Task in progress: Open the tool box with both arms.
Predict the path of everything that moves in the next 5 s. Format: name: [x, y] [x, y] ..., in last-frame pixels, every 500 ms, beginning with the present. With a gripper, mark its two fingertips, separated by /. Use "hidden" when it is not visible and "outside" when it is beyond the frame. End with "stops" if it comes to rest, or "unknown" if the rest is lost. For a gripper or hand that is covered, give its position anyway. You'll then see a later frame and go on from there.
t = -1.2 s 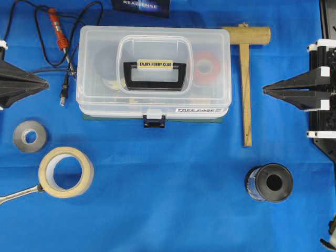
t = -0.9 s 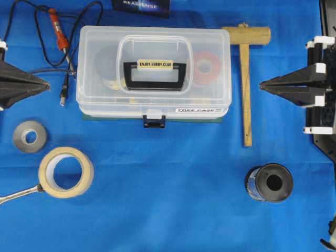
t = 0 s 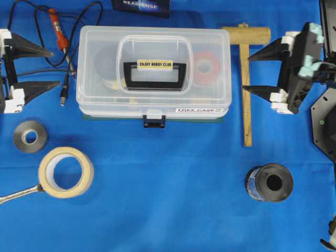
clear plastic tool box lid: [154, 69] [154, 69] [154, 69] [154, 66] [153, 59] [153, 48] [154, 34] [154, 20] stops
robot's left gripper: [55, 47]/[63, 84] [67, 47]/[76, 83] [79, 46]/[88, 81] [76, 43]/[86, 78] [65, 29]/[77, 68] [62, 18]/[75, 56] outside/[73, 23] outside outside outside outside
robot's right gripper: [242, 90]/[251, 57] [230, 91]/[240, 60] [227, 89]/[237, 57] [226, 87]/[235, 55] [230, 76]/[241, 41] [232, 65]/[244, 30] [235, 37]/[252, 4] [233, 19]/outside [233, 6]/outside outside outside

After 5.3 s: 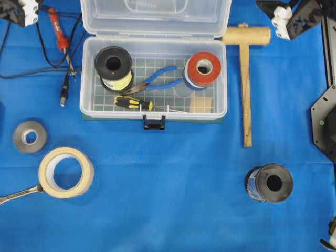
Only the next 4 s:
robot's left gripper: outside outside [62, 26]/[73, 65] [60, 48]/[65, 89] [35, 57]/[40, 98] [37, 68]/[38, 109] stops
robot's right gripper: outside [250, 12]/outside [227, 87]/[235, 51] [235, 109]/[239, 72] [263, 114]/[265, 78] [262, 117]/[264, 82] stops

